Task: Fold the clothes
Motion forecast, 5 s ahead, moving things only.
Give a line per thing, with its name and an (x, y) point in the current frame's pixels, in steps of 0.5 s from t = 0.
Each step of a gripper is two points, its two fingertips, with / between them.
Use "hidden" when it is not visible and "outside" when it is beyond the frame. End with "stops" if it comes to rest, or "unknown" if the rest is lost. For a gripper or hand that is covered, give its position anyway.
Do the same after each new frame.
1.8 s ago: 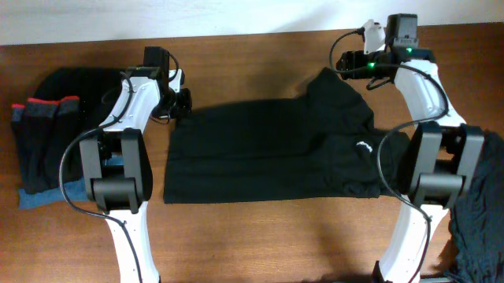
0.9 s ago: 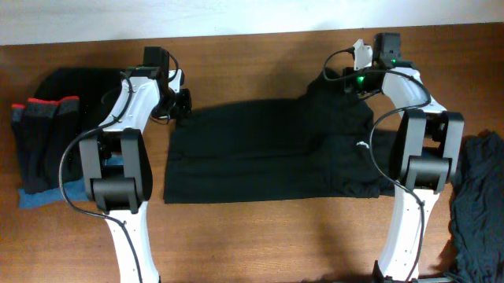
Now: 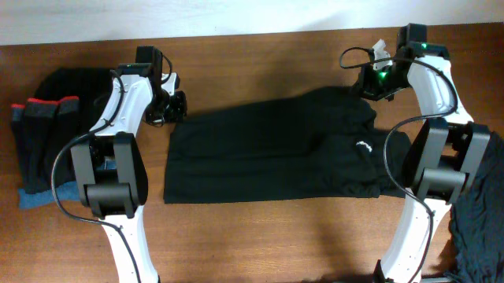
black T-shirt: (288, 149) (287, 153) (286, 156) (287, 158) (289, 160) stops
robot's left gripper: (181, 120)/(182, 120) (175, 127)/(175, 127) (166, 127)/(166, 127) (179, 127)/(179, 127) (182, 134)/(182, 134) (178, 142)/(183, 141) (174, 144)/(183, 141) (172, 150)/(178, 148) stops
robot's right gripper: (350, 92)/(350, 92) (357, 106)/(357, 106) (367, 109)/(367, 109) (367, 115)/(367, 115) (371, 123)/(372, 123) (378, 128)/(381, 129) (378, 128)/(383, 130) (370, 103)/(388, 107) (350, 97)/(368, 100) (352, 106)/(371, 108) (351, 120)/(367, 121)

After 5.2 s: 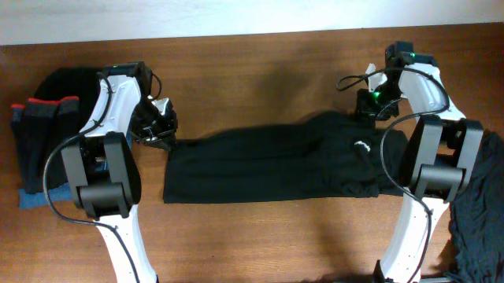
robot's right gripper: (355, 117)/(364, 118) (360, 113)/(360, 113) (362, 111)/(362, 111) (363, 135)/(363, 135) (377, 142)/(381, 142) (366, 134)/(384, 133) (355, 131)/(373, 133) (358, 134)/(366, 135) (360, 137)/(360, 137) (359, 132)/(367, 134) (369, 133)/(379, 136)

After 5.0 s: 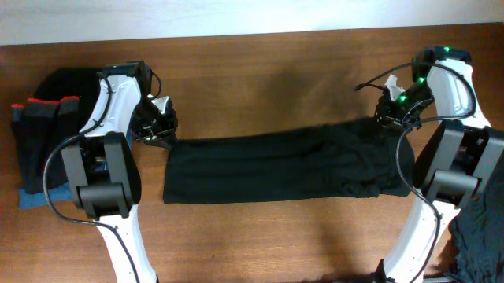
robot's left gripper: (172, 148)/(178, 146) (172, 148)/(178, 146) (172, 148)/(178, 146) (172, 148)/(178, 146) (172, 148)/(178, 146) (172, 148)/(178, 146) (172, 148)/(178, 146) (170, 144)/(180, 141) (167, 144)/(182, 140) (168, 144)/(187, 139) (176, 143)/(194, 139)
robot's right gripper: (369, 133)/(379, 136) (364, 135)/(374, 137) (364, 138)/(373, 140) (368, 143)/(368, 143) (370, 157)/(371, 157) (392, 171)/(392, 171) (389, 176)/(398, 177) (385, 163)/(390, 164) (402, 118)/(408, 119) stops

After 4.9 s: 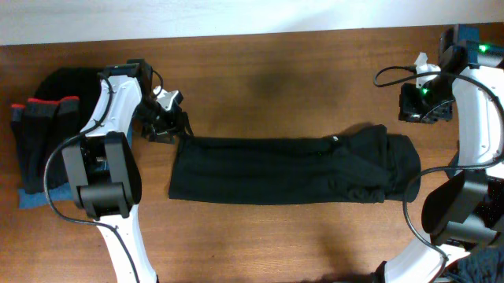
robot's left gripper: (176, 142)/(193, 138) (177, 142)/(195, 138) (169, 169)/(184, 168) (179, 146)/(189, 144) (188, 141)/(199, 140) (170, 164)/(183, 163) (172, 172)/(186, 171) (171, 174)/(183, 174) (176, 165)/(191, 164) (172, 160)/(191, 158) (187, 172)/(190, 171)

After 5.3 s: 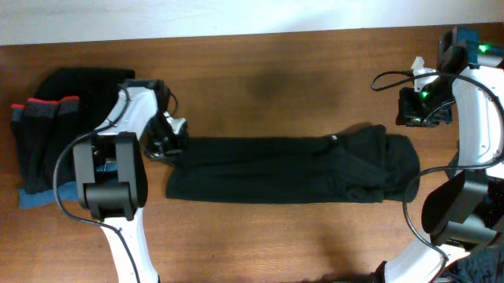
black T-shirt: (295, 168) (266, 163) (256, 160) (267, 160) (277, 160) stops
robot's left gripper: (181, 168)/(182, 168) (134, 143)/(136, 143) (166, 146)/(167, 146) (210, 146)/(211, 146) (243, 143)/(244, 144) (255, 148)/(272, 147) (201, 117)/(218, 115) (196, 111)/(214, 110) (191, 111)/(211, 110) (180, 110)/(200, 108) (174, 109)/(194, 107)
robot's right gripper: (397, 123)/(405, 124) (397, 123)/(405, 124) (397, 123)/(405, 124) (396, 125)/(405, 127) (396, 127)/(405, 128) (396, 127)/(405, 128) (342, 123)/(350, 122) (275, 157)/(284, 150) (257, 173)/(272, 162) (253, 168)/(269, 159) (260, 176)/(260, 176)

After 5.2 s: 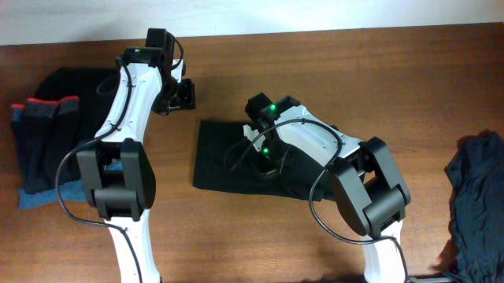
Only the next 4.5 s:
black T-shirt: (278, 161) (280, 164) (280, 164) (280, 164) (279, 164) (277, 163) (270, 163) (262, 163) (284, 157) (317, 149)
robot's right gripper: (264, 181)/(264, 181) (263, 185)/(271, 181) (288, 126)/(301, 123) (344, 145)/(363, 149) (339, 166)/(361, 173) (329, 162)/(349, 171) (317, 161)/(332, 166) (321, 162)/(323, 163) (335, 158)/(336, 158) (379, 120)/(379, 120)

